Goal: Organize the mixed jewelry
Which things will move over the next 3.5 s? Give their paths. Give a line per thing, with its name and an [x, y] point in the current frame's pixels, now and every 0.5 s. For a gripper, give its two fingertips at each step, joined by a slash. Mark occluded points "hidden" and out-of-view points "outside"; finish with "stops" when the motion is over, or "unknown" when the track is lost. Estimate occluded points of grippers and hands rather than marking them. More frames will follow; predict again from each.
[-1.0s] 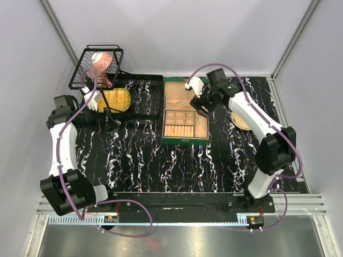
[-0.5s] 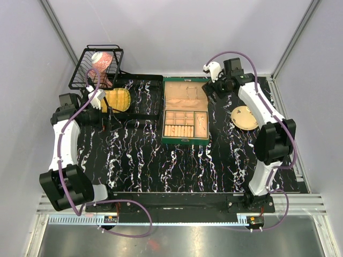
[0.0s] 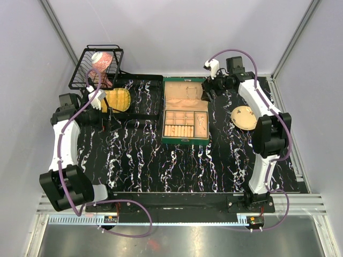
green jewelry box: [185, 111] [185, 113] [184, 117] [185, 120] [185, 123] stops
robot's left gripper: [108, 121]/[121, 126] [107, 121]/[120, 126] [107, 122]/[120, 128] [108, 123]/[121, 129] [110, 124]/[122, 131] [110, 125]/[123, 132] [108, 123]/[122, 129] [98, 100]/[114, 105]
robot's right gripper: [202, 99]/[211, 89] [200, 99]/[208, 89] [202, 105]/[210, 93] [203, 114]/[211, 101] [187, 125]/[195, 112] [185, 128]/[192, 115] [189, 118]/[201, 105] [215, 84]/[235, 77]

